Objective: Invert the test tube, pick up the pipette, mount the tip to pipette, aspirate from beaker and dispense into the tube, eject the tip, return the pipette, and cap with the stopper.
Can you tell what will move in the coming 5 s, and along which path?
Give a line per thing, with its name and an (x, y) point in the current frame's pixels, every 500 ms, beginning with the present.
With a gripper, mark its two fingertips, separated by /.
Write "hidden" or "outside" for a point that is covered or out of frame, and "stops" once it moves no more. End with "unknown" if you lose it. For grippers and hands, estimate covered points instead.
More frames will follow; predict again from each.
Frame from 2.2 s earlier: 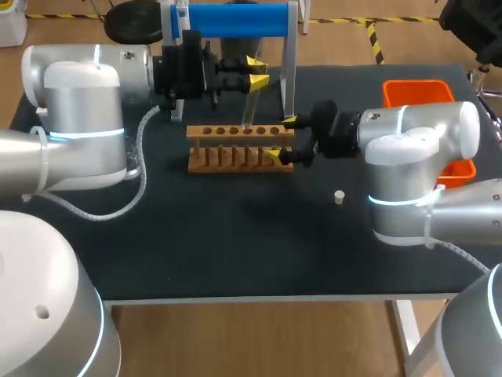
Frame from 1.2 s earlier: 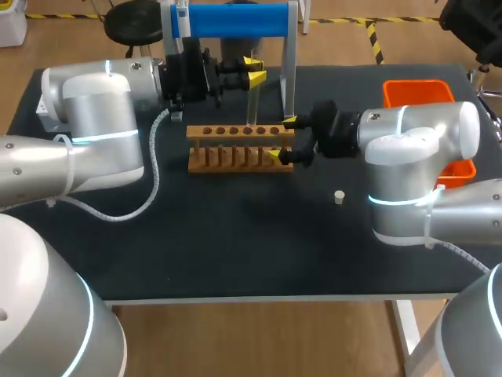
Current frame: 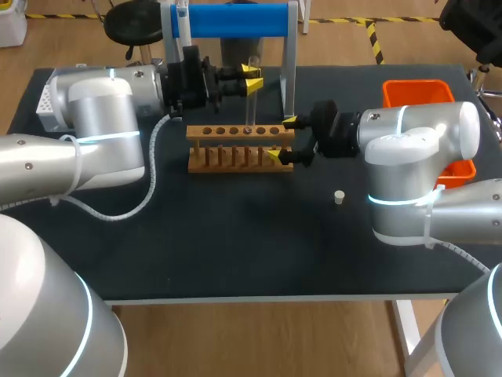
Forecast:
clear glass test tube: (252, 96) (250, 99) (249, 101) (249, 102) (248, 104) (248, 108) (248, 111) (248, 114) (248, 117) (248, 120) (247, 123)
robot's left gripper: (261, 72)/(263, 79) (258, 75)/(260, 82) (258, 79)/(260, 85) (258, 80)/(259, 86) (256, 82)/(258, 88) (257, 86)/(259, 91) (257, 90)/(259, 95) (256, 93)/(258, 99) (256, 96)/(258, 102) (255, 99)/(257, 105) (255, 99)/(259, 111)

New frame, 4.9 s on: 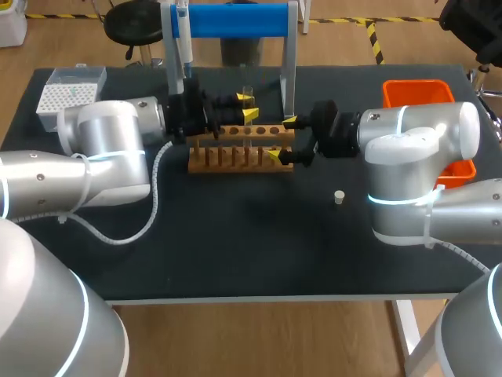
robot's left gripper: (255, 101)/(258, 109) (245, 84)/(255, 108) (180, 97)/(198, 120) (157, 106)/(179, 129) (103, 100)/(131, 119) (50, 91)/(83, 103) (48, 91)/(82, 97) (49, 89)/(82, 94) stops

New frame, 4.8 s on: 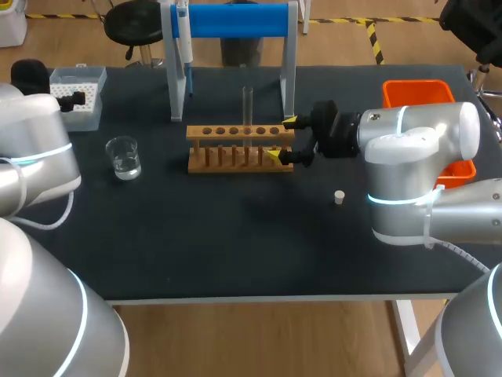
robot's left gripper: (51, 88)/(83, 93) (53, 88)/(84, 93) (58, 88)/(83, 92) (61, 87)/(82, 91) (62, 86)/(83, 90) (63, 87)/(83, 90) (65, 87)/(81, 90) (66, 87)/(81, 89) (66, 87)/(81, 89) (70, 88)/(77, 89) (74, 86)/(76, 87)

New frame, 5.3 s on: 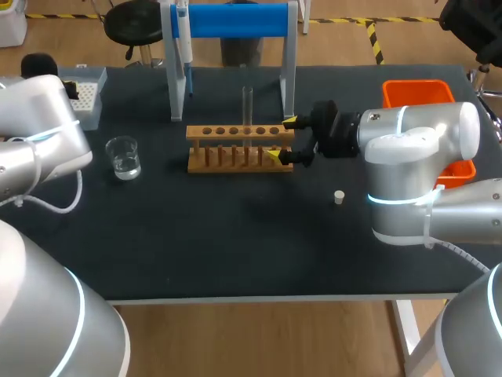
translucent blue pipette tip: hidden hidden hidden hidden hidden (85, 69) (126, 72) (171, 79) (206, 85) (220, 88) (227, 90)
robot's left gripper: (73, 84)/(75, 84) (72, 80)/(75, 80) (69, 74)/(72, 74) (65, 63)/(67, 63) (96, 50)/(99, 51) (88, 50)/(90, 51) (129, 53)/(130, 55) (176, 66)/(177, 68) (215, 71)/(215, 73) (232, 74)/(232, 76) (236, 77)/(237, 79)

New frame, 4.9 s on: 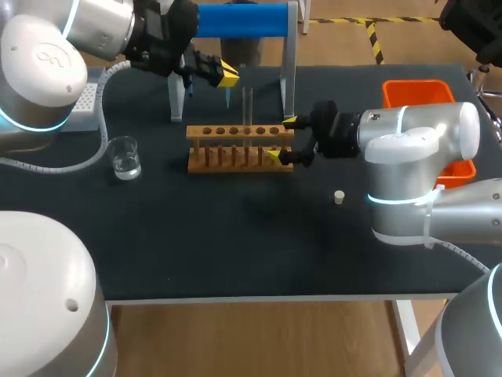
robot's right gripper: (267, 153)/(280, 127) (267, 153)/(280, 127) (267, 153)/(280, 127) (272, 150)/(283, 122) (288, 157)/(292, 124) (283, 141)/(282, 111) (258, 129)/(258, 100) (244, 120)/(243, 91) (232, 114)/(230, 86) (221, 108)/(218, 81) (213, 105)/(210, 82)

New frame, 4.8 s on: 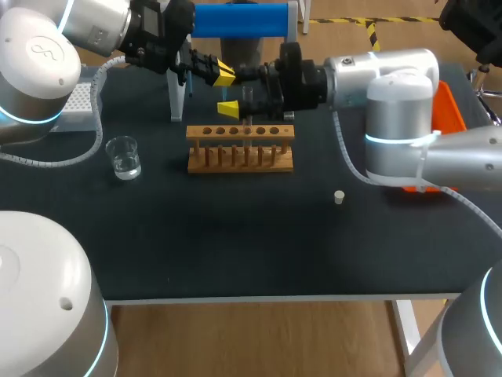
translucent blue pipette tip: (225, 89) (225, 89) (225, 89) (225, 89) (227, 92) (272, 112) (311, 127) (347, 139) (382, 151) (384, 153) (384, 155)
robot's left gripper: (233, 76)/(234, 78) (233, 76)/(234, 78) (233, 76)/(234, 78) (234, 77)/(234, 79) (232, 72)/(234, 83) (231, 64)/(236, 92) stops
robot's right gripper: (215, 106)/(212, 82) (211, 100)/(209, 86) (212, 99)/(210, 88) (212, 95)/(211, 93) (214, 96)/(213, 95) (253, 112)/(253, 110) (308, 130)/(307, 128) (346, 146)/(345, 144) (368, 152)/(367, 150) (370, 156)/(369, 154) (370, 158)/(370, 155)

